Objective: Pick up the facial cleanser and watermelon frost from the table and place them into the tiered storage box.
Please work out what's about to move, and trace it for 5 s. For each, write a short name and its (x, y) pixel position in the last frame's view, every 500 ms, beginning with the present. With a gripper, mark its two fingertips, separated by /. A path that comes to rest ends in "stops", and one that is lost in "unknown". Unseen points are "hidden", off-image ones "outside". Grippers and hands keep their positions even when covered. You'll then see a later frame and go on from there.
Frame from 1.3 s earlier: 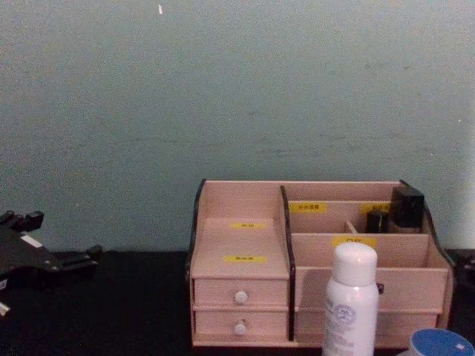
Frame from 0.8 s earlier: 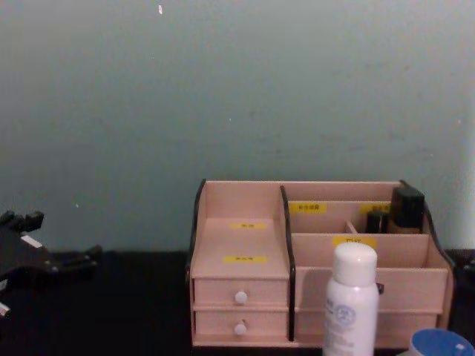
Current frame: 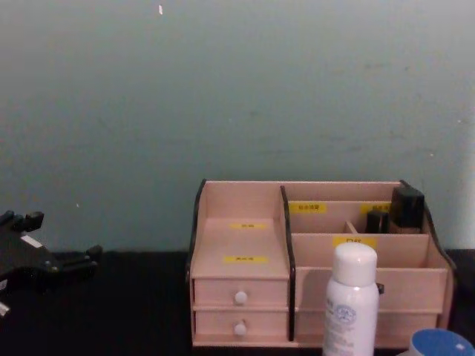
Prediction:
white spray bottle: (351, 319) (351, 319) (351, 319) (351, 319) (351, 319) (351, 319) (350, 320) (349, 321) (349, 297) (350, 236) (352, 175)
robot's right gripper: outside (454, 288)/outside (397, 332)/(428, 285) (365, 336)/(395, 293) (339, 336)/(370, 296) (332, 339)/(363, 299) (333, 336)/(362, 299) (338, 328)/(356, 305) (338, 324)/(356, 299) (349, 221)/(368, 206) (344, 162)/(366, 152)

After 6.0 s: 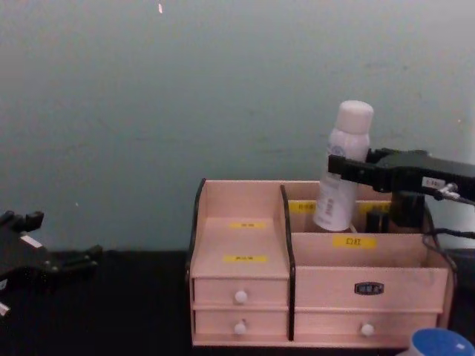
white spray bottle: (344, 166) (339, 180) (335, 192) (333, 201) (329, 206) stops
robot's right gripper: (334, 163)/(357, 155) (329, 178)/(350, 169) (325, 195)/(346, 186) (325, 199)/(346, 190) (322, 199)/(350, 188) (319, 198)/(355, 183) (360, 168)/(397, 149) (425, 206)/(459, 184) (448, 305)/(474, 275) (448, 355)/outside outside/(466, 330)

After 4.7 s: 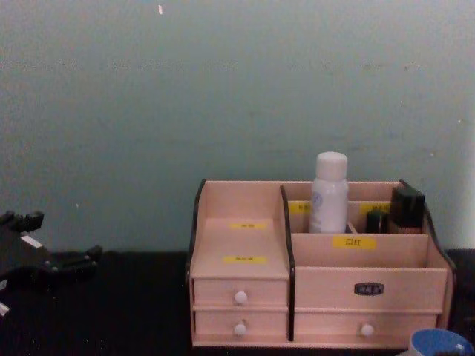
glass cream jar with blue lid: (438, 352) (438, 352) (438, 352) (438, 352) (438, 352) (432, 347) (404, 320) (358, 284) (308, 246) (258, 208) (247, 222)
robot's right gripper: outside/(470, 327) outside/(462, 329) outside/(457, 334) outside/(457, 336) outside/(453, 338) outside/(452, 340) (408, 328)/(424, 300) (332, 233)/(351, 211) (278, 204)/(299, 184) (248, 203)/(270, 185) (233, 219)/(254, 200)

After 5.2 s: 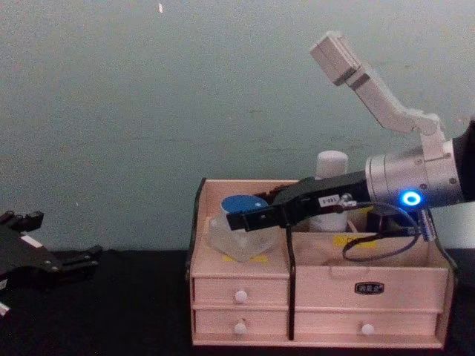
robot's right gripper: (232, 221)/(253, 203) (232, 221)/(254, 203) (229, 224)/(259, 200) (238, 206)/(270, 181) (294, 192)/(326, 167) (450, 204)/outside outside outside outside stops

